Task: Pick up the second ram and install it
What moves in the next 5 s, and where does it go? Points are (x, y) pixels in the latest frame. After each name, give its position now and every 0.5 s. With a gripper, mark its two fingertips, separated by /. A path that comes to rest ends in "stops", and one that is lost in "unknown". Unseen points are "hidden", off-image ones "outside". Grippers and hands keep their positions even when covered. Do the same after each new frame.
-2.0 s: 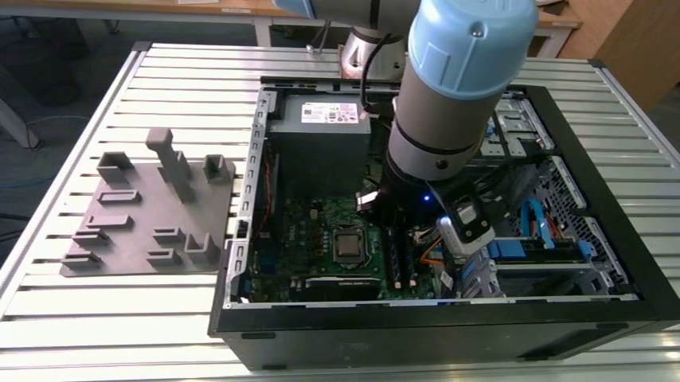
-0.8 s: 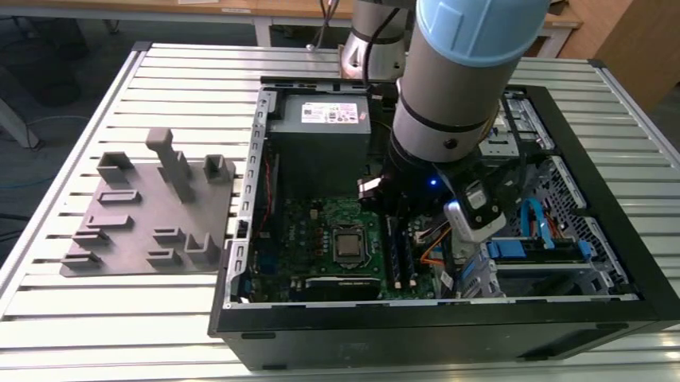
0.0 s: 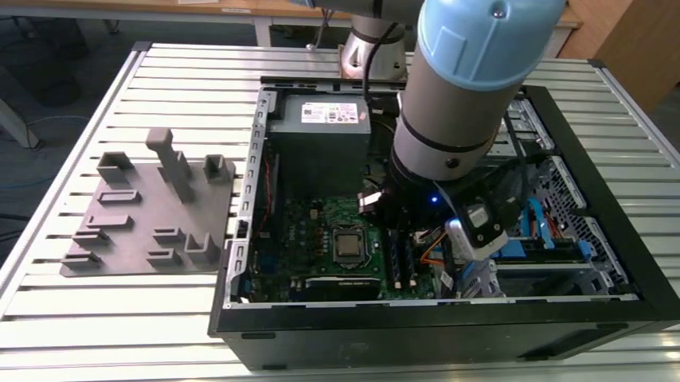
gripper: (400, 238)/(400, 238) (400, 244)/(400, 244) (401, 251)/(401, 251) (401, 255)/(401, 255) (401, 260)/(401, 260) (400, 261)/(400, 261) (399, 263)/(399, 263) (399, 264)/(399, 264) (398, 265)/(398, 265) (400, 262)/(400, 262) (403, 254)/(403, 254)

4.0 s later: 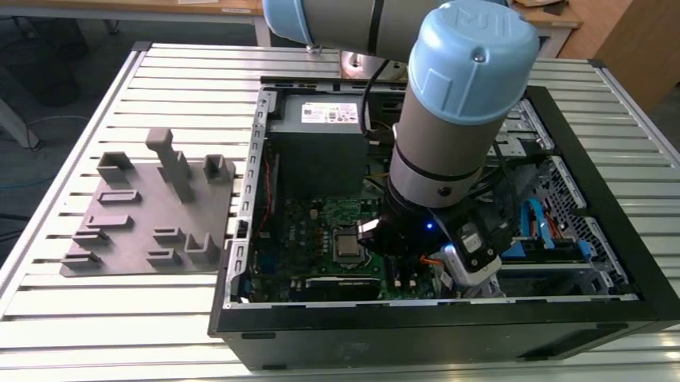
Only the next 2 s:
gripper: (398, 265)/(398, 265) (400, 262)/(400, 262) (403, 254)/(403, 254) (406, 246)/(406, 246) (405, 234)/(405, 234)

